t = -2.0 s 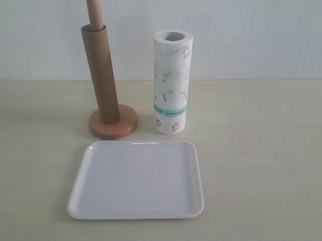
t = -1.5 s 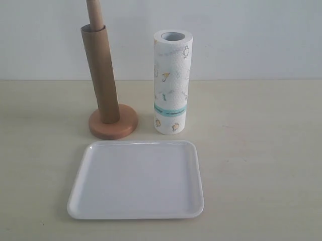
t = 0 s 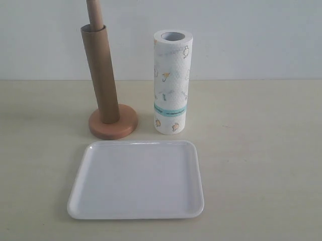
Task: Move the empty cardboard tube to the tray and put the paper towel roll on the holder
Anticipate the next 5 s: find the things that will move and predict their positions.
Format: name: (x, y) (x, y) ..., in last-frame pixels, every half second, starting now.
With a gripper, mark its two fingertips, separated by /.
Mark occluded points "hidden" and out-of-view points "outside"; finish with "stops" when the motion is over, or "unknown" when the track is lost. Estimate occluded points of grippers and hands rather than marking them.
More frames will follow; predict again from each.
brown cardboard tube: (102, 75) (102, 75) (102, 75) (102, 75) (102, 75) (102, 75) (102, 68) hidden (34, 85) (35, 99) hidden
robot's left gripper: outside outside (73, 75)/(75, 77) (72, 69)/(95, 80) (88, 65)/(113, 72) (98, 51)/(124, 57) (100, 43)/(116, 47) outside outside (11, 59)/(37, 65) outside

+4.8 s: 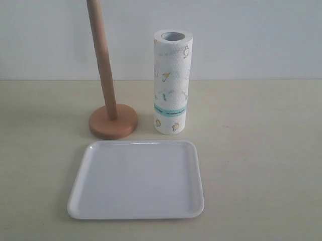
brown cardboard tube: hidden (38, 114) (75, 133) (117, 157) (130, 170) (129, 175) (130, 174) stops
robot's left gripper: outside (29, 96)/(48, 114) (115, 123)/(120, 146) (158, 150)/(161, 172) (160, 161)/(165, 186) (158, 152)/(164, 177) (180, 94)/(182, 97) (162, 35)/(164, 37) outside outside outside

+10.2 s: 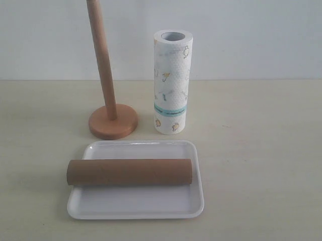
white printed paper towel roll: (172, 82) (172, 82) (172, 82) (172, 82) (172, 82) (172, 82) (174, 79) (175, 78) (186, 33) (130, 6) hidden
robot's right gripper: outside outside (257, 88)/(257, 88) (191, 99)/(226, 89) (167, 92)/(204, 77) (156, 80)/(189, 67) (158, 64)/(182, 61) (159, 63)/(183, 61) (154, 6)/outside outside outside

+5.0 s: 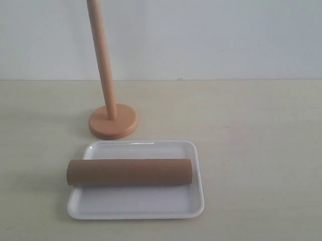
white printed paper towel roll: hidden (93, 2) (95, 2) (94, 8) (89, 11) (92, 15) (98, 27) (103, 48) (106, 64) (108, 76) (105, 75)
robot's right gripper: outside outside outside outside outside outside outside (79, 46)/(108, 38) (79, 62)/(113, 53) (76, 53)/(113, 42) (78, 61)/(118, 50)

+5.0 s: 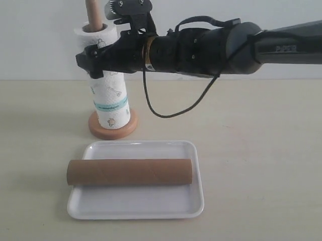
robot's right gripper: (78, 61)/(118, 50) (138, 72)/(182, 53) (203, 56)/(206, 56) (208, 45)/(211, 45) (252, 20)/(255, 20) outside outside outside outside outside outside

